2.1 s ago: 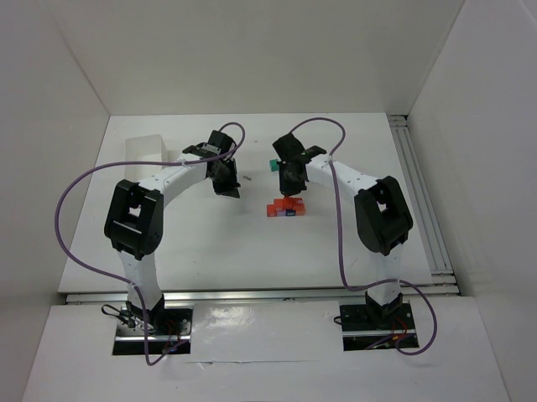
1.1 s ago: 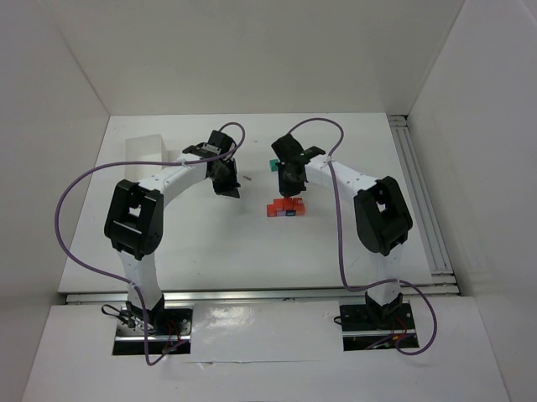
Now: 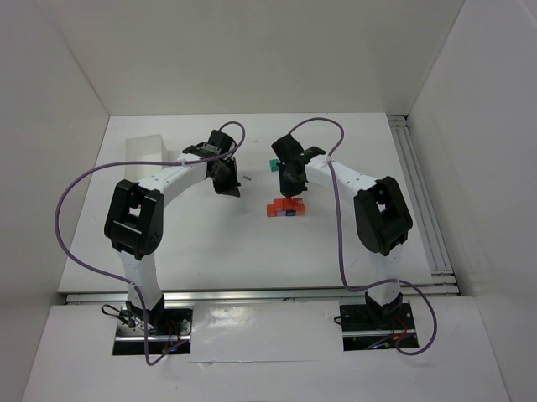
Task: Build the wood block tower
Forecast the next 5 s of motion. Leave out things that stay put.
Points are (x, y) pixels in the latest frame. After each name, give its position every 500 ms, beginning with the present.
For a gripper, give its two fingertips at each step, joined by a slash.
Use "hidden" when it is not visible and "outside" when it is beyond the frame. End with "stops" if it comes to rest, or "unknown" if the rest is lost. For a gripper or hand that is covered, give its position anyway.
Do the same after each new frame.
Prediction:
robot's left gripper: (239, 195)/(239, 195) (239, 195)/(239, 195) (239, 195)/(239, 195) (239, 195)/(239, 195) (239, 195)/(239, 195) (239, 195)/(239, 195) (231, 190)/(231, 190) (220, 181)/(221, 180) stops
robot's right gripper: (288, 195)/(288, 195) (295, 186)/(295, 186) (308, 196)/(309, 196) (305, 199)/(306, 199) (304, 200)/(305, 200) (307, 195)/(308, 195) (304, 146)/(320, 149) (304, 165)/(323, 165) (306, 172)/(320, 171) (305, 172)/(317, 172) (308, 159)/(324, 161)

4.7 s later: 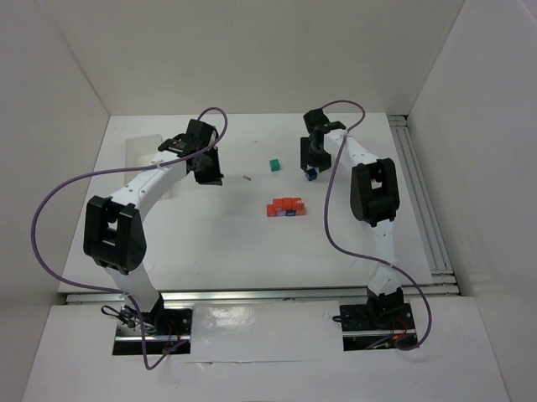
robot's right gripper: (306, 171)/(319, 171) (309, 156)/(325, 160) (317, 157)/(324, 158) (323, 170)/(331, 172) (321, 167)/(334, 169) (312, 163)/(336, 166) (309, 169)/(333, 170) (307, 172)/(331, 173) (303, 175)/(326, 174) stops

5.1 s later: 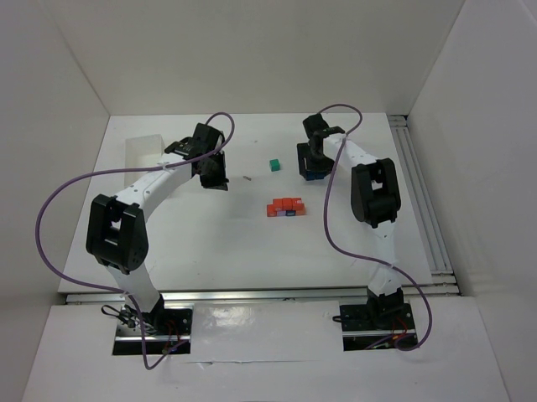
dark blue block: (310, 174) (311, 174) (311, 174) (308, 173) (294, 170) (284, 182) (281, 192) (282, 194) (284, 198) stops
dark blue block: (320, 174) (320, 174) (320, 173) (317, 173) (304, 170) (294, 182) (291, 192) (292, 194) (294, 197) stops
robot's left gripper: (226, 188)/(226, 188) (226, 188)/(226, 188) (226, 188)/(226, 188) (226, 189)/(226, 189) (224, 193)/(224, 193) (221, 194)/(221, 194) stops
robot's right gripper: (305, 176)/(324, 175) (307, 176)/(324, 174) (307, 174)/(324, 172) (307, 173)/(324, 172) (297, 163)/(315, 164) (279, 182)/(298, 182) (277, 191)/(297, 191) (278, 192)/(297, 192) (281, 198)/(300, 196) stops

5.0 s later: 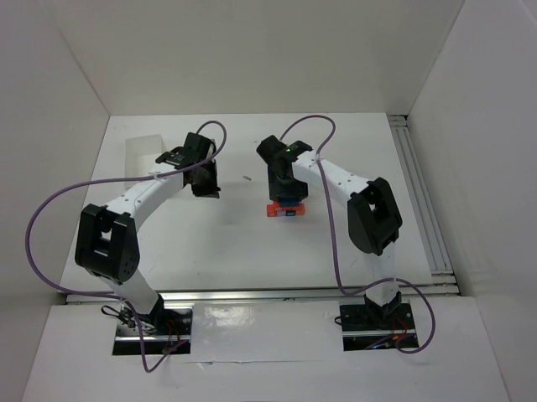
green block: hidden hidden hidden hidden (274, 165) (274, 165) (275, 165) (276, 165) (284, 158) (296, 150) (292, 169)
robot's right gripper: (280, 201)/(299, 199) (280, 201)/(298, 199) (277, 201)/(297, 199) (274, 199)/(299, 196) (263, 163)/(288, 161) (272, 161)/(293, 158) (269, 162)/(282, 161) (272, 162)/(279, 161) (274, 153)/(282, 153) (292, 150)/(302, 151) (287, 188)/(296, 189)

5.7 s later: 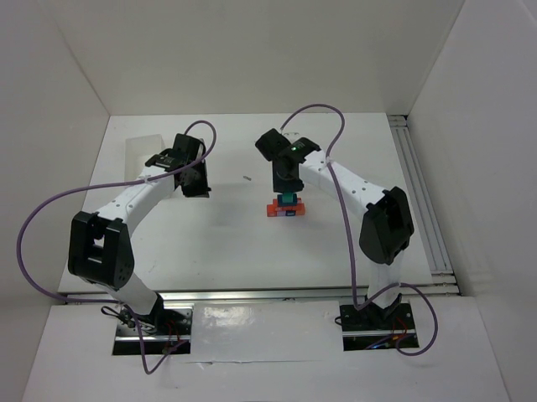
robot's right gripper: (284, 190)/(293, 190) (284, 189)/(293, 189) (284, 189)/(293, 189) (283, 190)/(292, 189) (283, 190)/(292, 189) (285, 190)/(294, 190) (284, 190)/(294, 189) (282, 190)/(296, 189) (279, 172)/(307, 171) (350, 182)/(376, 193) (343, 192)/(368, 205)

